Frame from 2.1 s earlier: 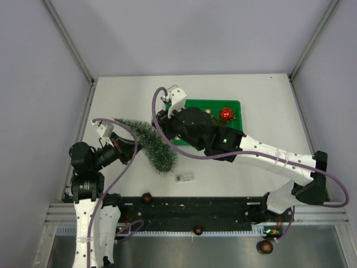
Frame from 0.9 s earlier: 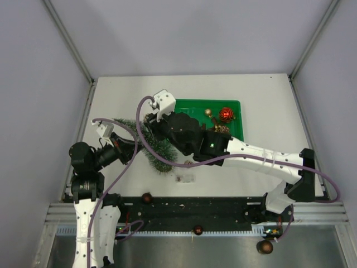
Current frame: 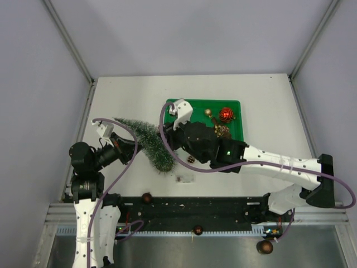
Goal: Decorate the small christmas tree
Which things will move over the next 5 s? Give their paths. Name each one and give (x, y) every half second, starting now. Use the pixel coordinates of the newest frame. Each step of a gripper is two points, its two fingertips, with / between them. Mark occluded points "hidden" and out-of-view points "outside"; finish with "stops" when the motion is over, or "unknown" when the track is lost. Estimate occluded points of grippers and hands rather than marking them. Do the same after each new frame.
frosted pine cone: (161, 132) (157, 135) (153, 130) (150, 125) (158, 138) (179, 171) (207, 220) hidden hidden hidden hidden
robot's right gripper: (159, 132)/(165, 128) (153, 138)/(159, 134) (148, 131)/(153, 127) (147, 126)/(154, 121) (150, 134)/(159, 127) (150, 133)/(161, 126) (168, 118)/(180, 113) (213, 122)/(224, 122) (211, 113)/(223, 113) (206, 105)/(215, 105) (206, 111)/(212, 111)

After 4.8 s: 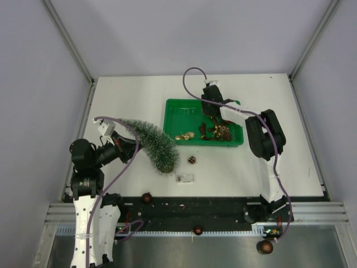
small gold bauble: hidden hidden (195, 103) (170, 122) (157, 129) (152, 128) (151, 125) (156, 131) (157, 135) (154, 135) (152, 132)
robot's right gripper: (205, 111)/(213, 111) (206, 113)/(211, 112) (193, 102)/(199, 102) (163, 120)/(168, 119) (149, 127)/(152, 124) (144, 124)/(148, 121) (148, 119)/(153, 116) (156, 126)/(161, 124) (154, 128)/(158, 126) (151, 127)/(155, 126) (150, 123)/(155, 122)

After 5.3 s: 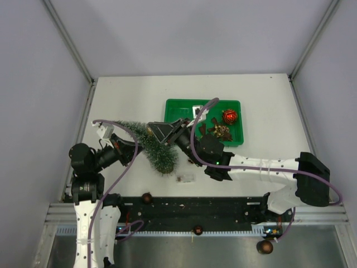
small gold bauble: (151, 131) (154, 132) (158, 135) (161, 135) hidden hidden (313, 198) (322, 198) hidden hidden hidden
brown ribbon with gold berries: (215, 130) (215, 130) (215, 130) (215, 130) (215, 130) (215, 130) (215, 130) (215, 129) (214, 123) (197, 139) (186, 179)
robot's right gripper: (149, 123)/(153, 123) (153, 126)/(158, 126) (155, 127)/(162, 126) (157, 128)/(166, 127) (162, 127)/(172, 126) (201, 105)/(213, 109) (219, 125)/(230, 129) (222, 132)/(222, 132) (215, 102)/(215, 102) (183, 99)/(183, 99) (151, 107)/(151, 106)

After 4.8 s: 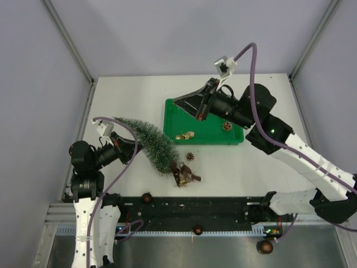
brown ribbon with gold berries: (183, 174) (190, 187) (190, 188) (190, 188) (186, 172) (169, 143) (154, 142) (150, 137) (153, 142) (153, 137) (159, 135)
robot's right gripper: (173, 101)/(173, 100) (171, 131)/(176, 129) (196, 177)/(206, 173) (192, 189)/(197, 186) (188, 166)/(188, 166) (168, 128)/(168, 128) (148, 126)/(148, 126) (142, 113)/(143, 113) (134, 116)/(138, 114) (136, 112)/(148, 106) (170, 93)/(186, 89)

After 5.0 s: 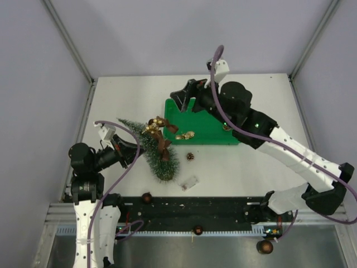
brown ribbon with gold berries: (160, 135) (161, 138) (158, 136) (154, 134) (151, 133) (160, 133) (167, 133) stops
robot's right gripper: (172, 94)/(188, 89) (174, 127)/(177, 125) (151, 128)/(152, 126) (143, 118)/(145, 116) (144, 115)/(150, 113) (154, 116)/(170, 113) (201, 105)/(219, 107) (221, 125)/(236, 126) (224, 126)/(238, 128) (224, 123)/(232, 123) (222, 124)/(227, 125)

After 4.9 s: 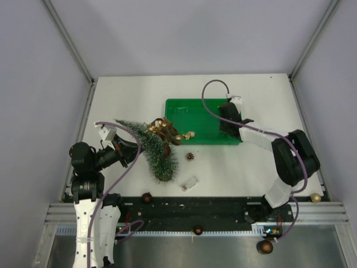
frosted pine cone: hidden (205, 136) (192, 157) (183, 152) (182, 149) (181, 147) (181, 149) (180, 150) (180, 150) (180, 154) (180, 157)
robot's right gripper: (224, 125)/(229, 125) (204, 131)/(208, 131) (192, 152)/(194, 151) (182, 146)/(185, 146) (182, 144)/(185, 144) (182, 142)/(184, 142) (183, 146)/(185, 146) (180, 146)/(183, 146) (181, 147)/(184, 147) (180, 153)/(182, 153) (179, 150)/(182, 149)

